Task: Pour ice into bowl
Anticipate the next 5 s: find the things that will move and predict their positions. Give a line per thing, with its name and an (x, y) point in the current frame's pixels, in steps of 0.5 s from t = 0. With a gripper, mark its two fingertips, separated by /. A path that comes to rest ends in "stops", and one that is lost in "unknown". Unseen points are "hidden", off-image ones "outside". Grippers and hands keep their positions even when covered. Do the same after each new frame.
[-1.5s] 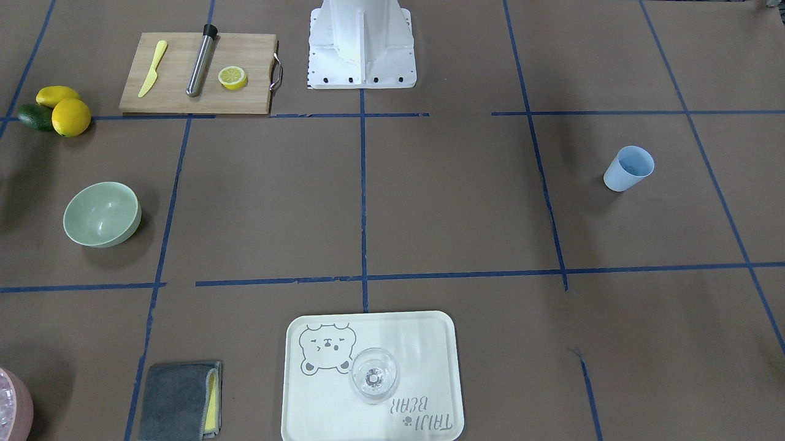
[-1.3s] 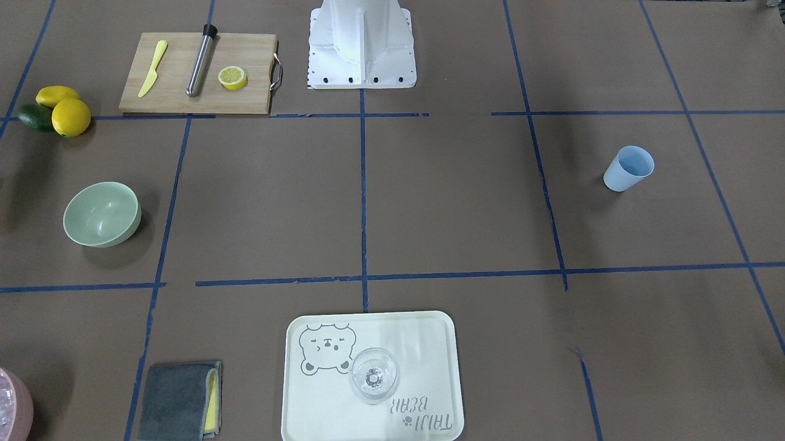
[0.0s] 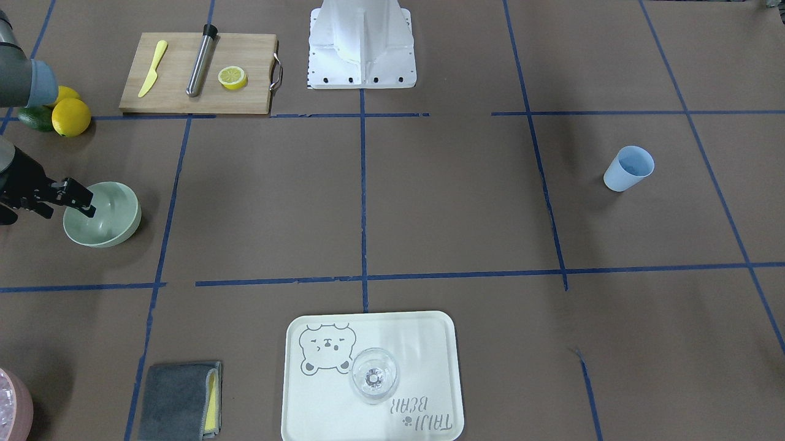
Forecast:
green bowl: (102, 214) (116, 207) (135, 199) (287, 177) (390, 161) (405, 169) (421, 177) stops
robot's left gripper: outside outside outside outside outside outside outside outside (776, 182)/(731, 168) (705, 167)/(662, 158) (692, 133)/(655, 125)
robot's right gripper: (92, 213)/(52, 215) (88, 216)/(75, 217) (110, 206)/(108, 206) (265, 182)/(263, 182) (387, 162)/(385, 162) (409, 173)/(407, 172) (397, 176)/(395, 176) (393, 176)/(389, 175) (368, 170)/(338, 166) (258, 192)/(216, 187) (216, 201)/(173, 197)

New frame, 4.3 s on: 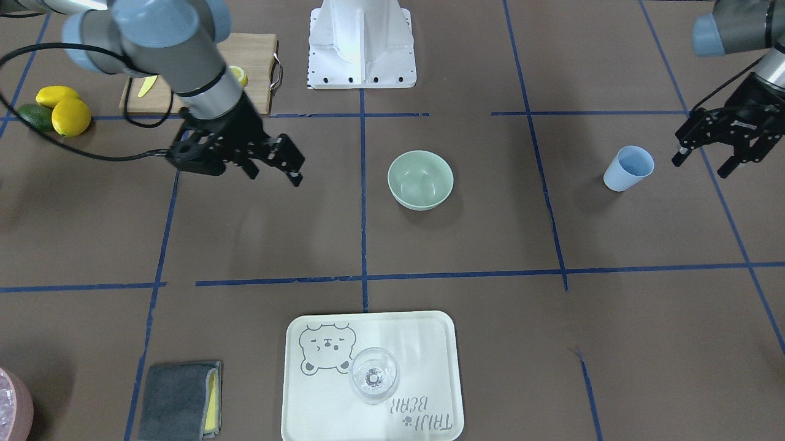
robot's left gripper: (719, 177)/(676, 166) (688, 142)/(650, 135) (700, 134)/(662, 128) (684, 140)/(643, 137) (655, 142)/(615, 138) (641, 146)/(602, 143) (640, 151)/(602, 148) (639, 154)/(601, 152) (642, 158)/(604, 156) (647, 163)/(608, 163) (644, 168)/(605, 169)
robot's right gripper: (296, 183)/(255, 177) (219, 200)/(176, 197) stops

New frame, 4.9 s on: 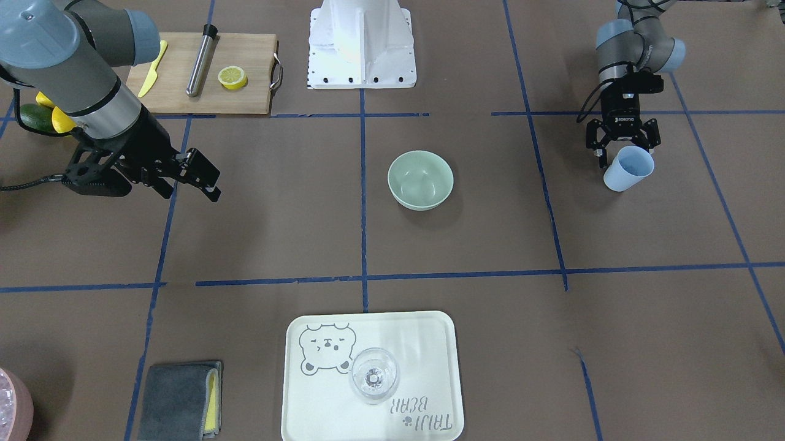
light blue cup: (628, 169) (628, 169) (628, 169) (628, 169) (617, 168) (599, 167) (579, 166) (542, 161) (506, 156) (470, 151) (462, 152)
robot's left gripper: (644, 167)/(605, 168) (645, 173)/(606, 174) (646, 176)/(607, 177) (639, 180)/(601, 181) (641, 183)/(604, 185) (634, 188)/(606, 188) (586, 187)/(556, 184) (535, 182)/(502, 177) (509, 172)/(478, 168) (483, 172)/(460, 169) (457, 175)/(444, 175)

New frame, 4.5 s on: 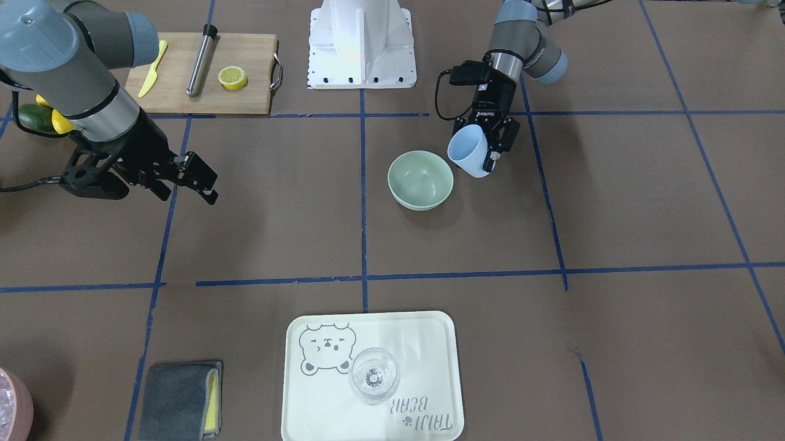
light blue cup: (470, 151) (462, 152) (455, 154) (447, 155) (447, 154) (447, 153) (448, 152) (461, 153) (481, 155) (506, 157) (553, 158)
robot's left gripper: (484, 172)/(460, 169) (457, 175)/(444, 174) (454, 173)/(450, 176) (449, 172)/(454, 174) (444, 176)/(455, 177) (447, 178)/(462, 178) (447, 169)/(461, 171) (465, 166)/(464, 169) (497, 172)/(478, 176) (527, 175)/(498, 179) (564, 174)/(533, 178)

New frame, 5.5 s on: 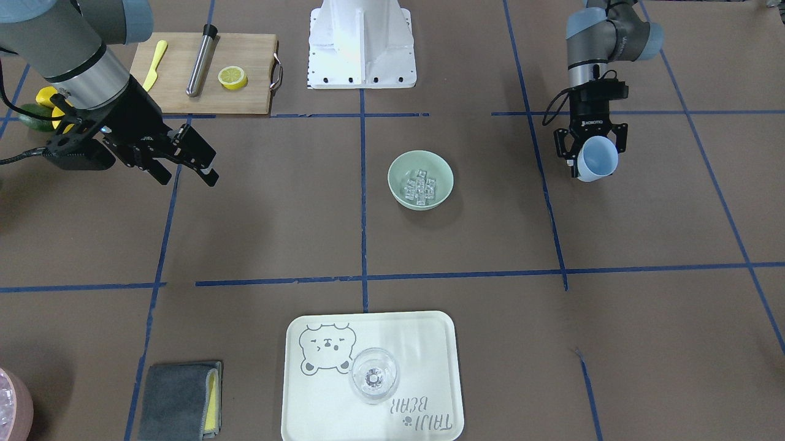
light blue cup: (596, 159) (631, 161) (639, 164) (641, 166) stops
robot's left gripper: (606, 177)/(576, 179) (642, 179)/(612, 182) (658, 181)/(629, 182) (649, 184)/(620, 185) (650, 189)/(621, 191) (649, 190)/(621, 192) (647, 191)/(619, 193) (649, 190)/(614, 192) (649, 184)/(609, 183) (658, 179)/(617, 176) (661, 166)/(621, 160)

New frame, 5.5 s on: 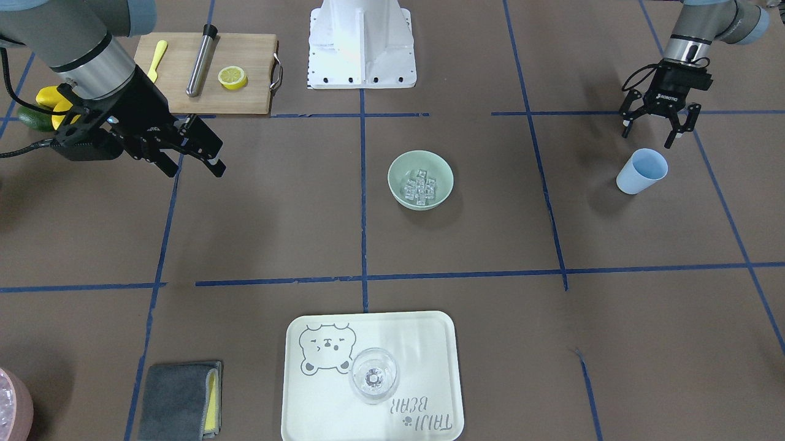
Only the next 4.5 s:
green bowl: (421, 180) (421, 180) (421, 180) (421, 180) (421, 180) (421, 180) (411, 180) (326, 177) (240, 175) (168, 179)
ice cubes: (420, 189) (420, 189) (420, 189) (420, 189) (420, 189) (420, 189) (411, 188) (332, 185) (253, 183) (184, 185)
robot's left gripper: (665, 148)/(625, 138) (698, 142)/(657, 131) (743, 160)/(698, 148) (770, 174)/(725, 161) (783, 176)/(737, 165) (784, 176)/(738, 166) outside/(740, 167) outside/(739, 176) (784, 193)/(742, 184) (781, 181)/(741, 171)
robot's right gripper: (222, 174)/(179, 174) (270, 162)/(227, 163) (346, 148)/(305, 148) (411, 170)/(371, 167) (412, 183)/(373, 177) (407, 181)/(372, 176) (392, 179)/(387, 178) (365, 171)/(362, 171) (243, 170)/(240, 170) (107, 188)/(104, 188)

